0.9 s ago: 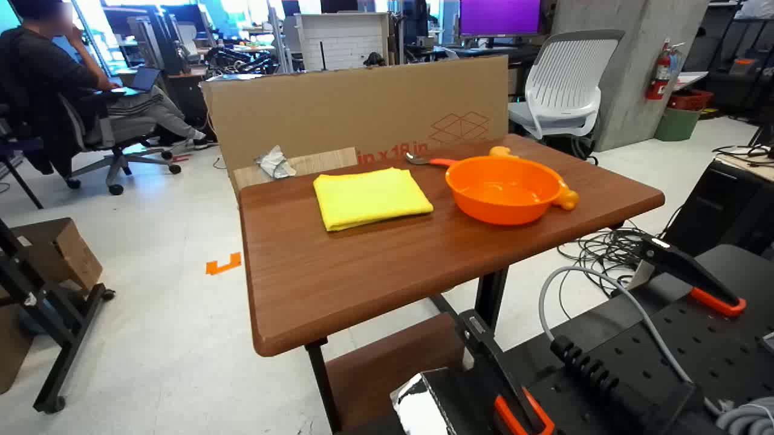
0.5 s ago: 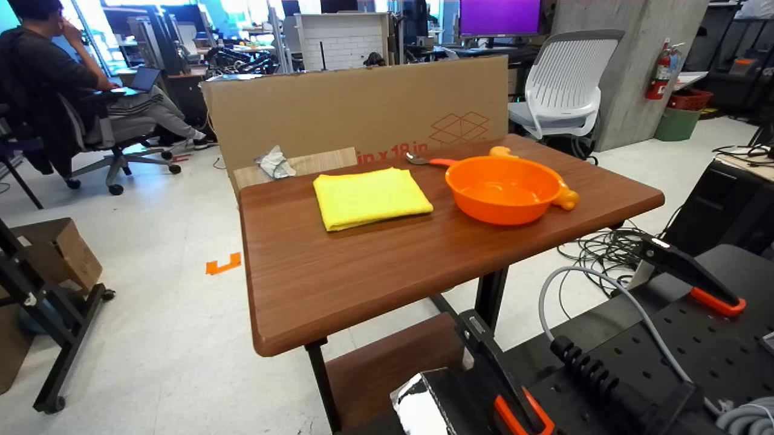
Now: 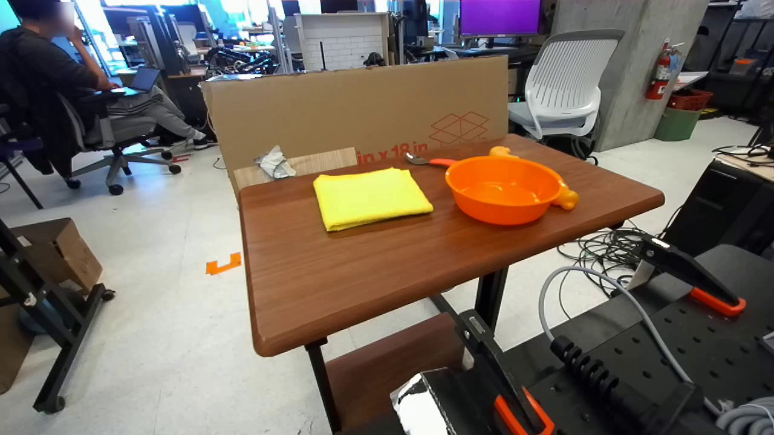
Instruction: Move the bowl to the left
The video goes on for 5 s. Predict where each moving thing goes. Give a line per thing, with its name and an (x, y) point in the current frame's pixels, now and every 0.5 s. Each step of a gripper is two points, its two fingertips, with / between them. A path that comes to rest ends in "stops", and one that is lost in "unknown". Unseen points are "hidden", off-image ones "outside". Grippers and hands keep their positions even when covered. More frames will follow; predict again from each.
orange plastic bowl: (504, 190) (504, 190) (504, 190) (504, 190) (504, 190) (504, 190) (504, 190) (504, 190) (508, 179) (513, 166) (518, 152)
gripper: outside outside (575, 37)/(460, 34) (617, 79)/(532, 77) (621, 130)/(549, 126) (600, 175)/(530, 167) (599, 198)/(530, 188) (587, 204)/(533, 196) (572, 202)/(558, 199) (567, 186)/(562, 185) (570, 158)/(565, 157)

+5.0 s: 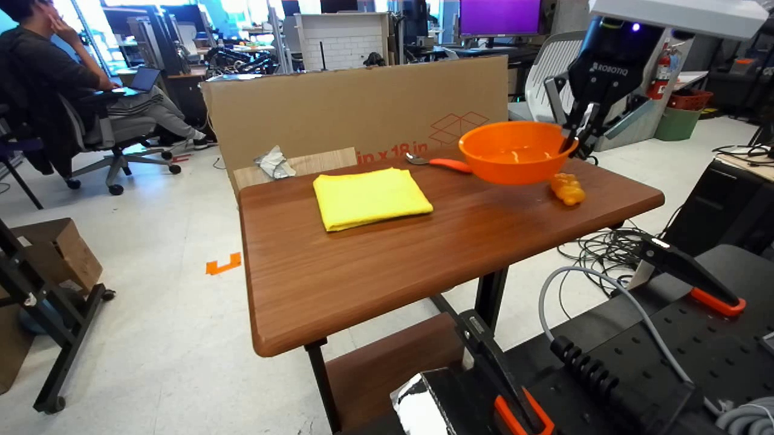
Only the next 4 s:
orange plastic bowl: (518, 152) (461, 107) (375, 87) (305, 99) (301, 127) (317, 156) (329, 176) stops
gripper: (570, 158)/(565, 157) (526, 111)/(521, 110) (435, 91)/(429, 89) (367, 107)/(361, 106) (358, 134)/(354, 133) (370, 165)/(366, 164) (380, 180)/(376, 179) (399, 182)/(368, 176) (411, 170)/(356, 160)

